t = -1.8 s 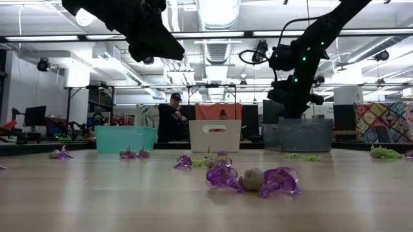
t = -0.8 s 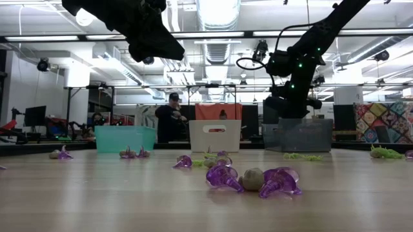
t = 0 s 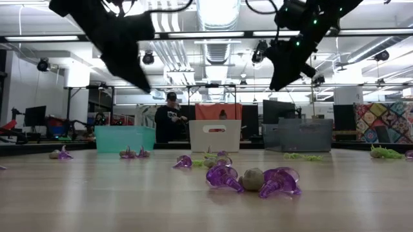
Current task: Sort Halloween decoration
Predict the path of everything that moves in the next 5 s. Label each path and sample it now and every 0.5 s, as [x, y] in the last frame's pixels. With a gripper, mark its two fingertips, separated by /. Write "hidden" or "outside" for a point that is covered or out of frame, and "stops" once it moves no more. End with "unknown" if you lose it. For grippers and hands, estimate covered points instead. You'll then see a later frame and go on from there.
robot's left gripper: [146, 94]/[146, 92] [114, 110]/[113, 109] [119, 119]/[115, 120] [123, 148]/[118, 153] [127, 151]/[122, 156] [127, 153]/[125, 155] [121, 148]/[121, 148] [143, 94]/[143, 94] [130, 98]/[130, 98] [113, 132]/[114, 132] [112, 140]/[122, 143]
robot's right gripper: [269, 87]/[273, 88] [264, 85]/[267, 86] [267, 89]/[269, 90] [267, 89]/[269, 90] [267, 88]/[269, 89] [268, 91]/[271, 92] [271, 95]/[273, 96] [260, 87]/[263, 88] [256, 83]/[258, 84] stops

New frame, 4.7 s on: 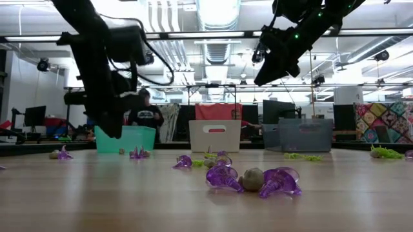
robot's left gripper: [112, 137]/[117, 138] [116, 140]/[126, 143] [118, 147]/[128, 151] [119, 149]/[127, 152] [121, 151]/[125, 153] [120, 154]/[122, 155] [121, 148]/[122, 149] [116, 148]/[119, 150] [118, 136]/[118, 138] [117, 140]/[119, 141] [117, 149]/[119, 152]

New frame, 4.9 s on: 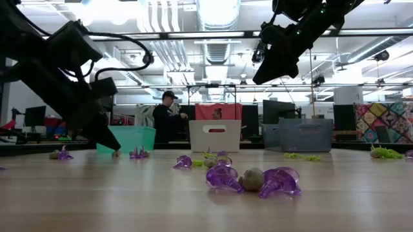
robot's left gripper: [116, 147]/[118, 149] [117, 157]/[118, 160] [120, 149]/[120, 149] [157, 80]/[157, 80] [151, 93]/[151, 93] [154, 104]/[155, 104] [189, 78]/[190, 78] [206, 99]/[206, 99] [215, 105]/[215, 105] [210, 111]/[214, 107] [215, 94]/[218, 86]
robot's right gripper: [254, 81]/[255, 83] [255, 83]/[257, 85] [255, 83]/[256, 85] [243, 69]/[244, 70] [256, 77]/[258, 77] [258, 77]/[261, 78] [246, 71]/[248, 72] [244, 70]/[245, 72] [244, 70]/[245, 72] [244, 70]/[245, 72] [246, 74]/[247, 76]

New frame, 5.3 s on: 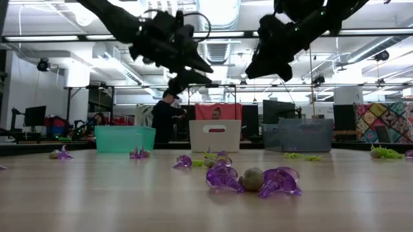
green toy spider: [294, 156] [294, 156] [294, 156] [294, 156] [293, 156] [292, 156] [291, 156] [286, 155] stops
robot's left gripper: [209, 81]/[210, 73] [145, 91]/[143, 85] [142, 91]/[137, 89] [160, 64]/[157, 62] [175, 34]/[175, 33] [176, 40]/[177, 39] [178, 38]/[179, 37] [177, 42]/[178, 41] [192, 48]/[193, 47] [232, 86]/[234, 87] [267, 118]/[268, 118]
robot's right gripper: [246, 71]/[247, 74] [262, 54]/[263, 62] [295, 128]/[299, 129] [292, 128]/[296, 130] [288, 129]/[295, 131] [289, 150]/[295, 149] [285, 160]/[291, 159] [283, 151]/[285, 151] [285, 144]/[285, 144] [291, 112]/[291, 112] [298, 130]/[299, 130]

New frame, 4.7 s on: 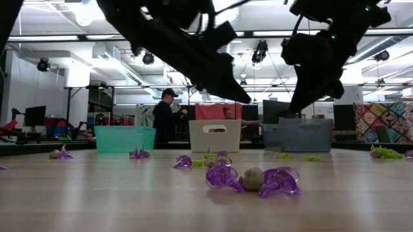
robot's left gripper: [247, 100]/[249, 101] [274, 131]/[275, 132] [276, 145]/[278, 146] [278, 156]/[280, 157] [277, 159]/[279, 160] [277, 158]/[279, 159] [270, 144]/[272, 145] [241, 66]/[242, 66] [193, 36]/[193, 35] [164, 40]/[165, 39] [151, 33]/[152, 33]
robot's right gripper: [292, 113]/[292, 113] [301, 134]/[302, 134] [291, 136]/[293, 138] [291, 152]/[301, 157] [288, 153]/[296, 157] [287, 154]/[290, 155] [283, 141]/[284, 141] [272, 80]/[272, 80] [251, 79]/[251, 79] [211, 83]/[211, 83] [173, 91]/[173, 91]

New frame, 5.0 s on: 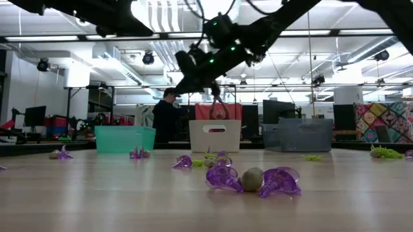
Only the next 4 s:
robot's left gripper: [151, 33]/[152, 33] [137, 20]/[138, 20] [137, 23]/[138, 22] [138, 24]/[139, 23] [138, 25]/[139, 24] [138, 27]/[139, 26] [143, 40]/[144, 38] [146, 68]/[146, 66] [121, 112]/[121, 111]
robot's right gripper: [173, 91]/[173, 91] [147, 100]/[147, 100] [134, 111]/[134, 111] [132, 111]/[132, 111] [130, 111]/[131, 112] [132, 98]/[137, 101] [172, 82]/[174, 85] [230, 59]/[230, 63] [272, 73]/[270, 76]

